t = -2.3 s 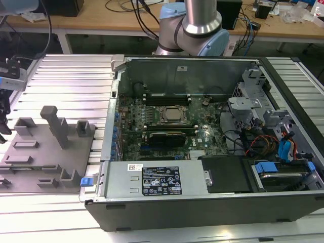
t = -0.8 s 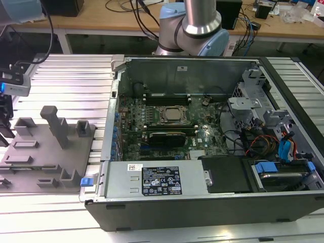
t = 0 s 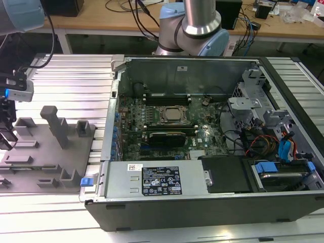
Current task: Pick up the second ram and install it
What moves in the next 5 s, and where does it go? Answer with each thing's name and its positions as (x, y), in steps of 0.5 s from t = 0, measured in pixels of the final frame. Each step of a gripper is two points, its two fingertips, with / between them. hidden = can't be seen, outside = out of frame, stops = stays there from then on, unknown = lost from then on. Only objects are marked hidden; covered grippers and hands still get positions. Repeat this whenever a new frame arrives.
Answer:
gripper: (10, 142)/(5, 150) (12, 144)/(7, 152) (13, 146)/(9, 154) (14, 148)/(10, 155) (13, 154)/(8, 162) (14, 161)/(9, 168) (21, 163)/(17, 171) (26, 164)/(23, 172) (27, 165)/(24, 173) (30, 167)/(27, 175) (30, 167)/(27, 175)

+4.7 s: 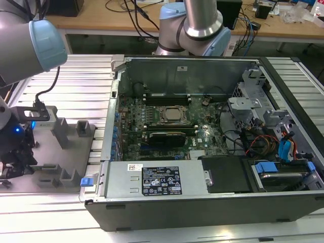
green RAM stick: (27, 169) (27, 169) (27, 169) (27, 169) (27, 169) (26, 167) (25, 165) (23, 163) (21, 161) (19, 159) (17, 156)
gripper: (30, 167)/(27, 175) (30, 167)/(28, 174) (29, 170)/(29, 171) (29, 170)/(29, 171) (29, 170)/(29, 171) (28, 169)/(28, 170) (27, 167)/(26, 168) (25, 165)/(25, 166) (23, 162)/(22, 163) (21, 160)/(20, 161) (19, 157)/(18, 158)

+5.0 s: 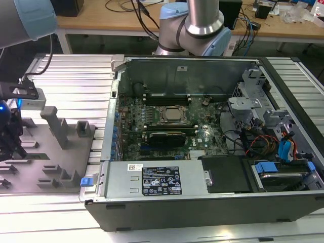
green RAM stick: (17, 156) (14, 154) (12, 151) (9, 148) (7, 145) (4, 142) (2, 138) (0, 134) (0, 130) (0, 126) (0, 123)
gripper: (19, 157)/(18, 158) (16, 154)/(15, 155) (14, 151)/(13, 152) (11, 148)/(11, 149) (9, 145)/(9, 147) (6, 142)/(6, 143) (4, 139)/(3, 140) (0, 134)/outside outside outside outside

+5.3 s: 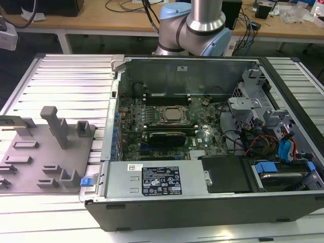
green RAM stick: (0, 121) (0, 118) (0, 116) (0, 108) (0, 100) (0, 92) stops
gripper: outside outside outside outside outside outside outside outside outside outside (5, 89)/(4, 90)

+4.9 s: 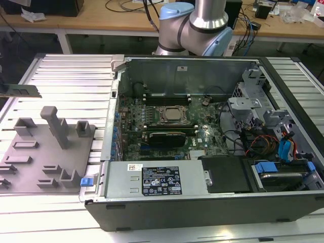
green RAM stick: (0, 91) (4, 91) (9, 91) (13, 91) (17, 91) (22, 91) (31, 90) (38, 90) (49, 90) (58, 90) (66, 90)
gripper: (4, 89)/(3, 90) (10, 89)/(9, 90) (17, 89)/(16, 90) (23, 89)/(23, 90) (28, 89)/(27, 90) (33, 89)/(33, 90) (41, 89)/(40, 90) (48, 89)/(47, 90) (58, 89)/(58, 90) (69, 89)/(68, 90) (75, 89)/(75, 90)

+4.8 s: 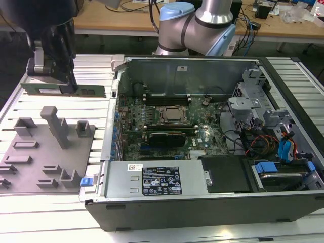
green RAM stick: (63, 90) (70, 90) (78, 90) (94, 90) (115, 89) (131, 85) (145, 83) (157, 83) (167, 83) (177, 84) (185, 85)
gripper: (73, 89)/(72, 90) (80, 89)/(79, 90) (87, 89)/(87, 91) (107, 89)/(107, 90) (122, 87)/(122, 89) (139, 84)/(139, 85) (153, 81)/(153, 82) (163, 81)/(163, 82) (171, 82)/(171, 83) (181, 82)/(181, 84) (190, 84)/(190, 85)

